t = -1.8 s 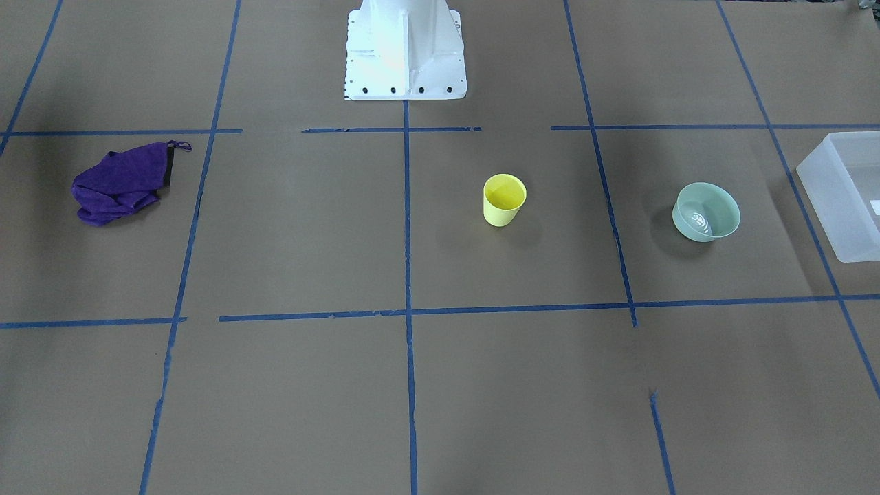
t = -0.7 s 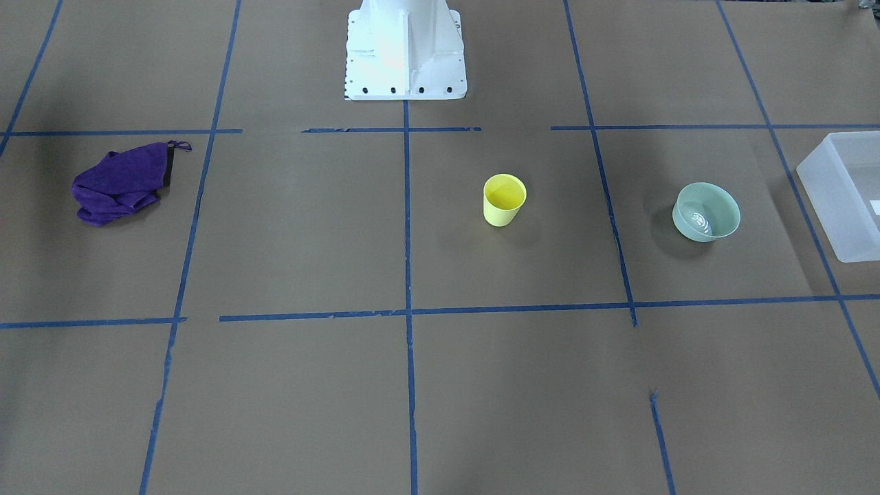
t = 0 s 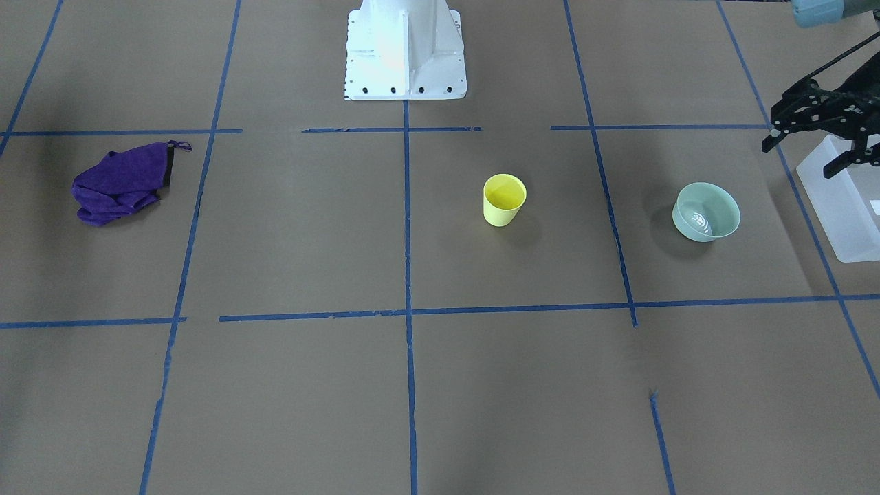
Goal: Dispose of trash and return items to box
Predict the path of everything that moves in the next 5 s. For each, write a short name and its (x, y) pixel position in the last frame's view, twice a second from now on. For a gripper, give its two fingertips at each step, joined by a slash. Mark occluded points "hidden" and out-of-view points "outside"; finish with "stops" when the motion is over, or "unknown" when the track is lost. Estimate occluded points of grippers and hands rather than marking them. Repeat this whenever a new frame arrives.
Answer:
yellow cup: (503, 199) (503, 199) (503, 199) (503, 199) (503, 199) (503, 199) (503, 199) (540, 196) (590, 193) (639, 189) (809, 189)
robot's left gripper: (822, 174)/(765, 150) (780, 185)/(720, 163) (635, 189)/(584, 169) (563, 192)/(515, 181) (563, 202)/(517, 194) (552, 202)/(507, 194) (542, 203)/(502, 195) (525, 202)/(508, 198) (518, 196)/(516, 196) (640, 203)/(638, 202) (831, 200)/(828, 200)
robot's right gripper: outside outside outside outside outside outside outside outside outside outside (7, 157)/outside

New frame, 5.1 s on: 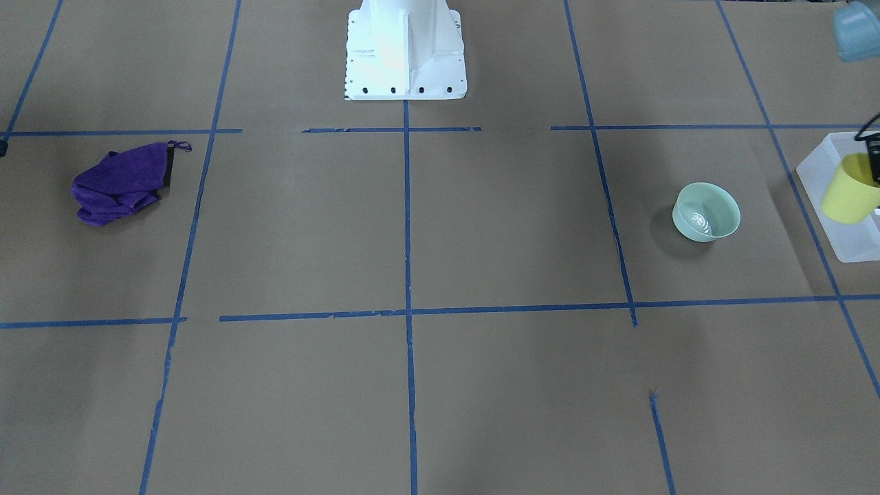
yellow cup: (851, 190) (861, 184) (870, 178) (877, 173) (868, 171) stops
robot's left gripper: (873, 204)/(871, 203) outside outside outside outside/(879, 178) outside/(869, 177) outside outside outside stops
robot's right gripper: (9, 157)/outside (16, 157)/outside (23, 157)/outside (28, 157)/outside (29, 156)/outside (29, 157)/outside (29, 156)/outside (64, 158)/(11, 169) (110, 171)/(56, 175) (117, 191)/(64, 193) (111, 199)/(79, 200)

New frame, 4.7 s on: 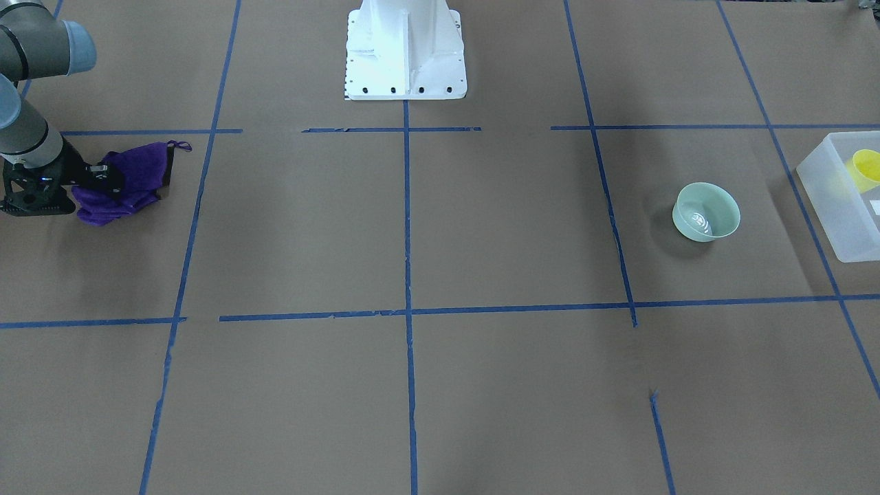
purple cloth: (122, 183) (107, 187) (91, 191) hidden hidden hidden hidden hidden hidden hidden hidden
robot's left gripper: outside outside outside outside outside outside/(875, 171) (862, 194)/(813, 187) (793, 197)/(749, 194) (762, 205)/(720, 202) (749, 212)/(719, 208) (737, 214)/(717, 211)
robot's right gripper: (117, 196)/(66, 197) (105, 200)/(92, 200) (89, 183)/(87, 184) outside outside outside outside outside outside outside outside

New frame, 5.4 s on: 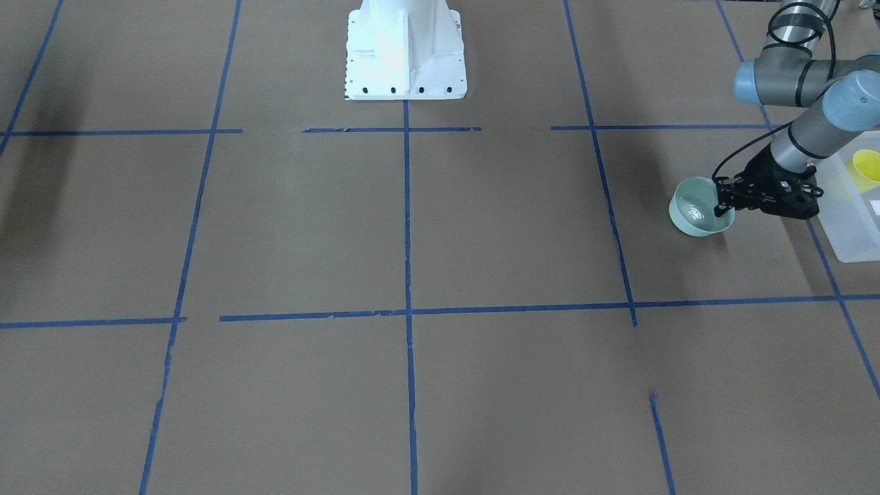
pale green bowl: (701, 206) (699, 183) hidden hidden hidden hidden hidden hidden hidden hidden hidden
robot's left gripper: (720, 214)/(716, 213) (703, 201)/(702, 200) (800, 181)/(798, 180) outside outside outside outside outside outside outside/(873, 162) outside/(871, 148)

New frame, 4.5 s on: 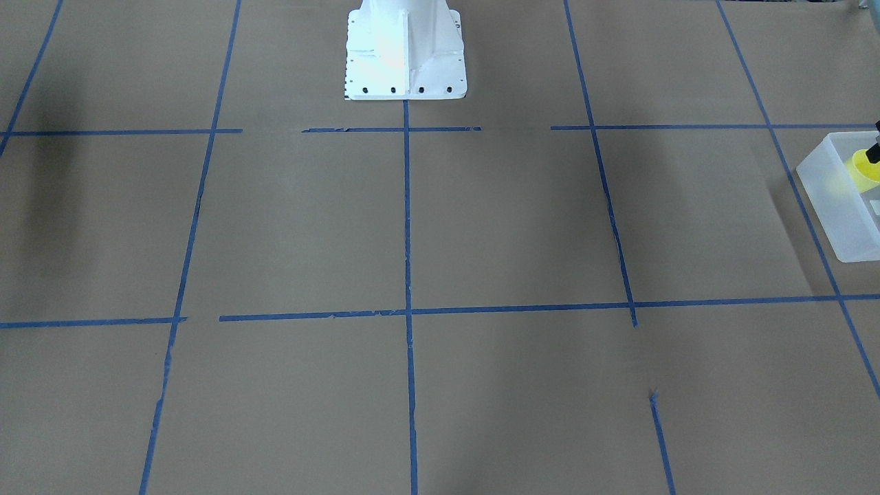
robot's left gripper: outside/(872, 160) outside/(871, 148) outside/(866, 148) outside/(878, 133) outside outside stops

